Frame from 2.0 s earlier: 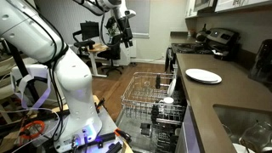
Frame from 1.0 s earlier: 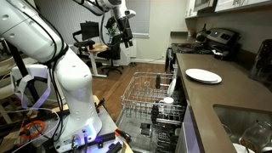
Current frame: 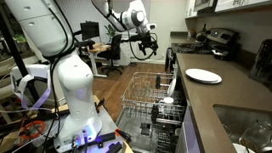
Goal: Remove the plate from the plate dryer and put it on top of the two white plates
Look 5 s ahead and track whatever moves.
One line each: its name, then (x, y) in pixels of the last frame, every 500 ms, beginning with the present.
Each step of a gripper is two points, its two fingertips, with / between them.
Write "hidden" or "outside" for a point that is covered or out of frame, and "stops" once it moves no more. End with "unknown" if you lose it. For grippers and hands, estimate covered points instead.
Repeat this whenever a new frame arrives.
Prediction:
gripper: (155, 55)/(146, 56) (161, 63)/(151, 63) (165, 66)/(154, 65) (169, 68)/(158, 67) (173, 72)/(162, 71) (172, 73)/(162, 72) (171, 75)/(161, 75) (170, 76)/(160, 76) (168, 78)/(159, 77) stops

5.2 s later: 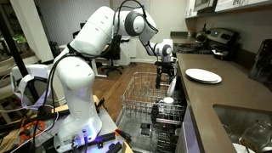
gripper: (170, 81)/(161, 79) (173, 87)/(164, 85) (174, 87)/(166, 86) (175, 86)/(167, 84) (176, 86)/(168, 84) (173, 84)/(165, 83) (167, 82)/(160, 80) (168, 85)/(161, 84) (168, 86)/(161, 85) (169, 83)/(162, 82) (168, 82)/(165, 81)

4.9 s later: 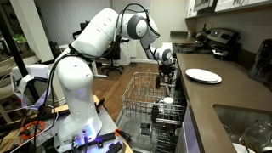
white plate: (168, 87) (168, 87) (168, 87) (168, 87) (167, 86) (167, 85) (165, 83) (164, 80) (162, 77) (161, 75) (160, 71)
gripper: (169, 82)/(164, 81) (169, 81)/(165, 81) (168, 82)/(164, 82) (166, 82)/(165, 82) (166, 81)/(165, 81) (165, 79)/(164, 79) (165, 77)/(164, 77) (162, 74)/(161, 74) (160, 71)/(159, 71) (157, 68)/(156, 68) (155, 64)/(155, 64)

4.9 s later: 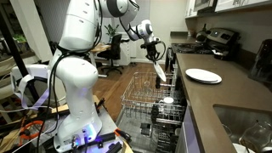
white plate: (160, 71) (161, 70) (164, 67) (166, 64) (168, 62) (173, 60) (179, 61) (183, 64) (186, 67) (193, 70) (198, 72)
gripper: (155, 64)/(155, 65) (156, 63)/(155, 63) (158, 62)/(157, 62) (157, 58)/(156, 59) (161, 56)/(160, 57) (165, 55)/(164, 56) (171, 56)/(170, 57) (176, 59)/(176, 60) (176, 61)/(176, 62) (182, 65)/(181, 65) (187, 66)/(187, 67)

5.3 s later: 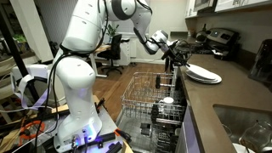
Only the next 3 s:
gripper: (190, 67)/(189, 67) (192, 67)/(192, 68) (194, 67)/(191, 70) (193, 67)/(190, 70) (192, 65)/(187, 69) (187, 63)/(182, 67) (179, 56)/(171, 62)

